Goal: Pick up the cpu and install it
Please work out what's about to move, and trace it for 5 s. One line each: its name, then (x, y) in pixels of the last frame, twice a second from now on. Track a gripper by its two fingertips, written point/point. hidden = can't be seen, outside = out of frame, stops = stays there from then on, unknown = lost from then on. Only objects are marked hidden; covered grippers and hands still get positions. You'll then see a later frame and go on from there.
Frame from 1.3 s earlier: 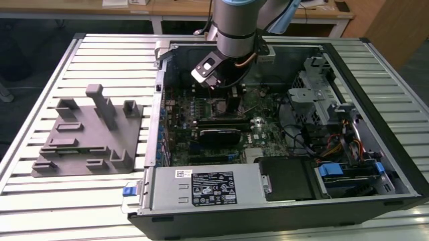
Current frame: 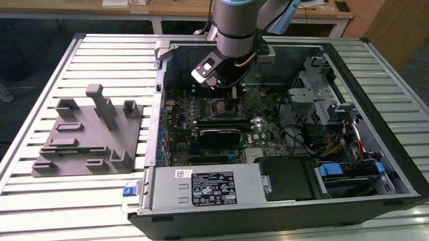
gripper: (229, 115)/(228, 107) (229, 112)/(229, 110) (229, 111)/(229, 111) (227, 112)/(227, 111) (227, 112)/(227, 112) (227, 112)/(227, 112) (227, 112)/(227, 112) (227, 110)/(227, 110) (228, 107)/(228, 107) (228, 103)/(228, 103) (228, 102)/(228, 102)

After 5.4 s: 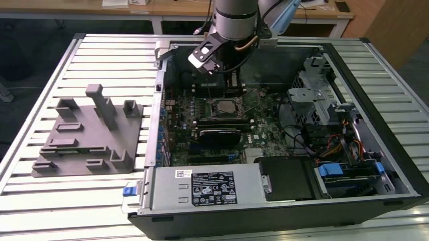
gripper: (228, 102)/(228, 102) (228, 102)/(228, 102) (228, 102)/(228, 102) (229, 101)/(229, 101) (229, 99)/(229, 99) (229, 99)/(229, 99) (232, 99)/(232, 98) (234, 99)/(234, 98) (237, 98)/(237, 98) (240, 98)/(240, 98) (243, 98)/(243, 98)

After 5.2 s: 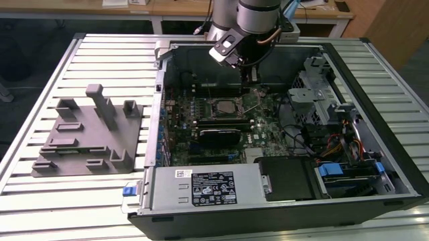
gripper: (244, 98)/(244, 98) (247, 98)/(247, 98) (249, 98)/(249, 98) (252, 98)/(252, 98) (255, 98)/(255, 98) (258, 98)/(258, 97) (261, 97)/(261, 97) (263, 97)/(263, 97) (266, 97)/(266, 97) (268, 97)/(268, 97) (271, 97)/(271, 97)

